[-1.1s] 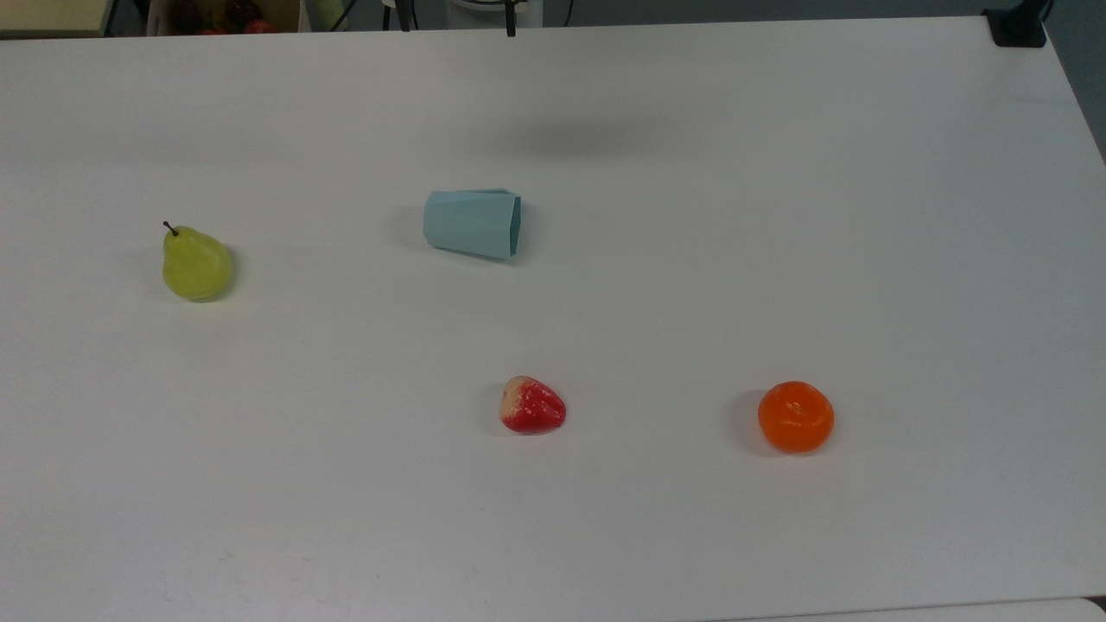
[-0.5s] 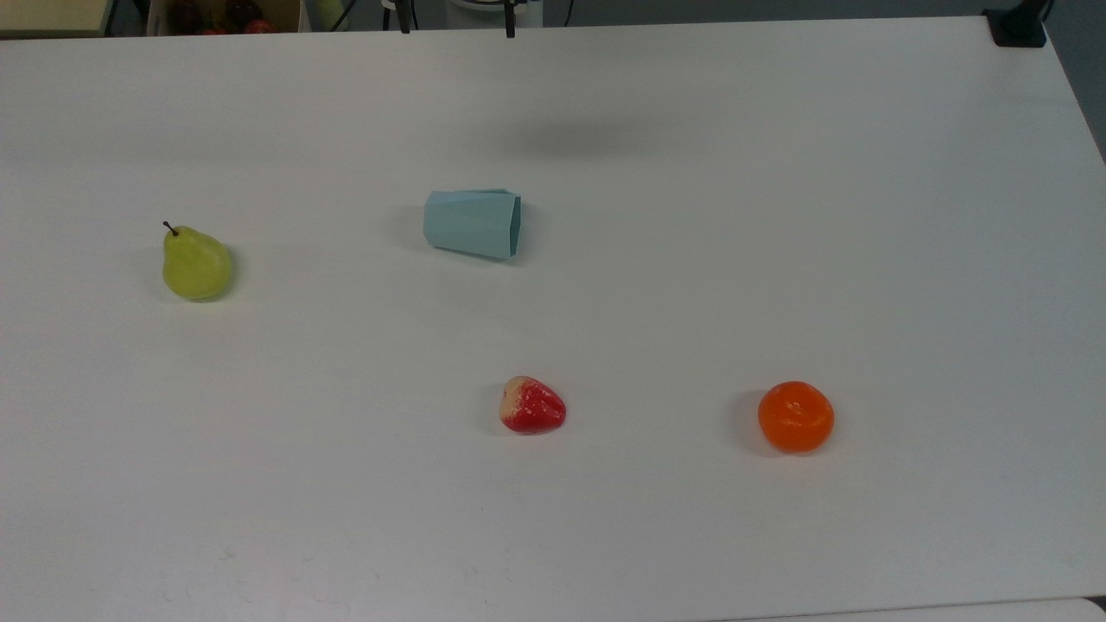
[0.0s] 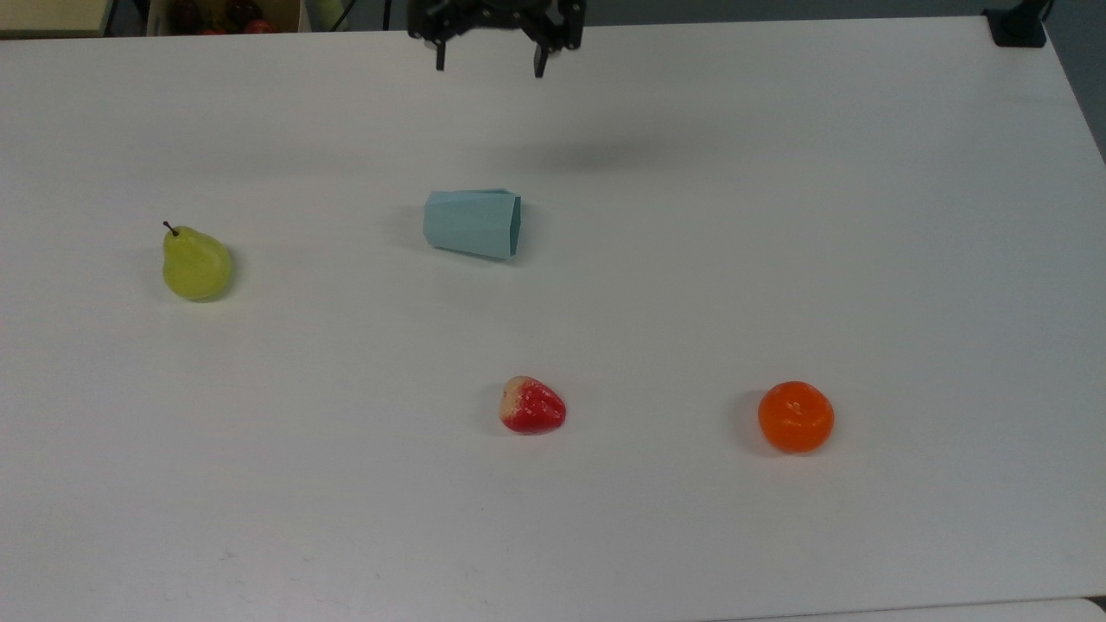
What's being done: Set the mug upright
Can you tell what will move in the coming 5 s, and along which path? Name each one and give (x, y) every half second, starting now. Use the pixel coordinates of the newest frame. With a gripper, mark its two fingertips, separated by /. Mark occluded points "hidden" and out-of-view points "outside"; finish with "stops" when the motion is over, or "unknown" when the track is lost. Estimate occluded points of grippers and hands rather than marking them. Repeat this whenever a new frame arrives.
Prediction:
teal faceted mug: (472, 225) (472, 225) (471, 224) (470, 223) (463, 223) (453, 211) (485, 199) (580, 218) (601, 221) stops
gripper: (445, 63)/(534, 72) (474, 127)/(545, 145) (471, 176)/(528, 196) (445, 189)/(491, 205) (444, 197)/(468, 205) (429, 196)/(435, 198) (450, 183)/(457, 185) (552, 230)/(560, 229) (564, 237)/(582, 230) (522, 195)/(590, 171) (441, 55)/(534, 49)

